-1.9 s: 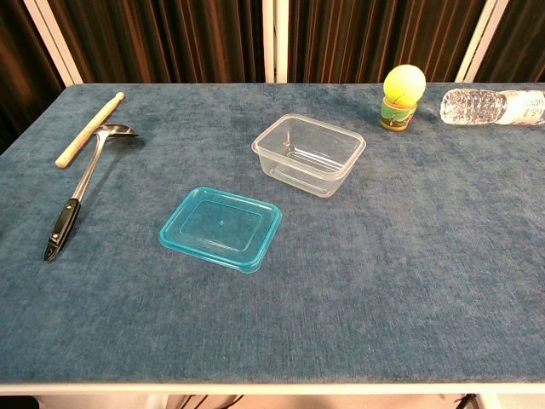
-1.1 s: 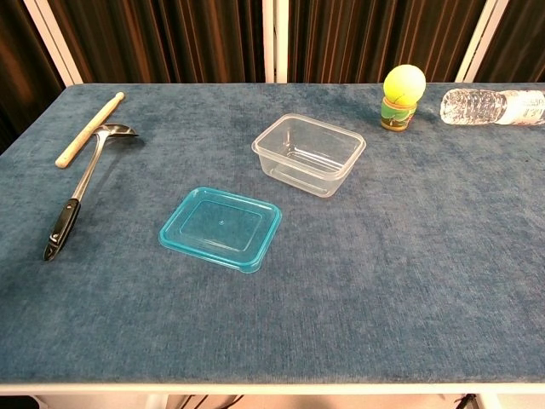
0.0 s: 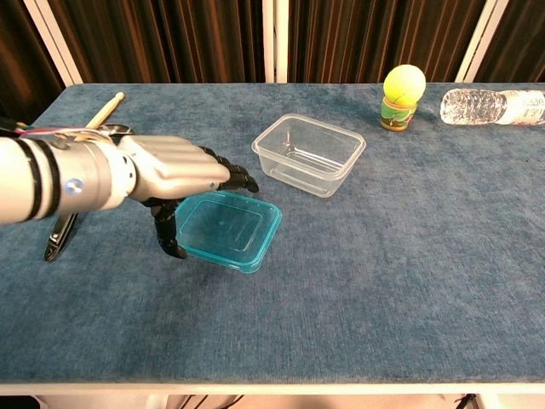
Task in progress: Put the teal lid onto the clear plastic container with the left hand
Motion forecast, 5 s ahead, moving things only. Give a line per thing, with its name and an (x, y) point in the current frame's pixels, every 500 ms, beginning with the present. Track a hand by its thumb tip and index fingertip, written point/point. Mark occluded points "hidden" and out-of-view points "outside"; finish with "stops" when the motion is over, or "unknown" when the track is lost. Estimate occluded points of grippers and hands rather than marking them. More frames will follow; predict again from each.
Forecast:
teal plastic lid: (221, 228) (226, 221) (226, 218) (228, 215) (226, 208) (260, 159) (309, 125) (321, 133) (313, 132) (303, 131) (304, 130)
left robot hand: (185, 256)/(256, 190) (186, 257)/(248, 193) (190, 251)/(248, 188) (194, 247)/(250, 183) (189, 240)/(251, 174) (217, 189)/(288, 125) (264, 146)/(341, 97) (278, 147)/(355, 112) (272, 145)/(347, 114) (262, 143)/(336, 114) (263, 142)/(338, 112)

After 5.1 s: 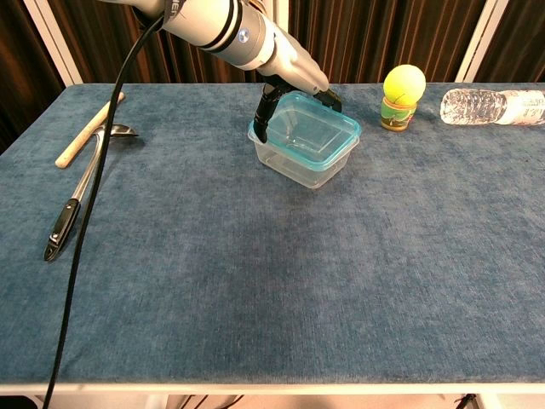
teal plastic lid: (305, 130) (304, 134) (304, 136) stops
left robot hand: (264, 141)/(339, 112) (264, 147)/(336, 113) (277, 146)/(343, 103) (275, 159)/(335, 107) (274, 174)/(333, 122) (274, 179)/(332, 128) (257, 174)/(316, 117) (231, 193)/(290, 134) (232, 198)/(292, 139) (237, 215)/(310, 150) (239, 223)/(311, 159)

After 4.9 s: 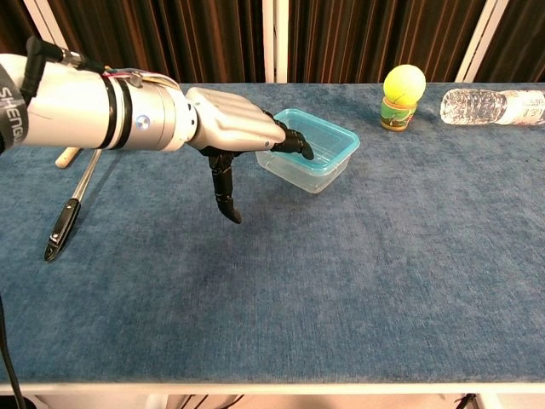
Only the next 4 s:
left robot hand: (239, 222)/(311, 158) (238, 226)/(313, 159) (236, 227)/(313, 160) (231, 223)/(313, 160) (234, 218)/(313, 157) (243, 227)/(327, 164) (244, 226)/(326, 161) (195, 144)/(249, 59) outside

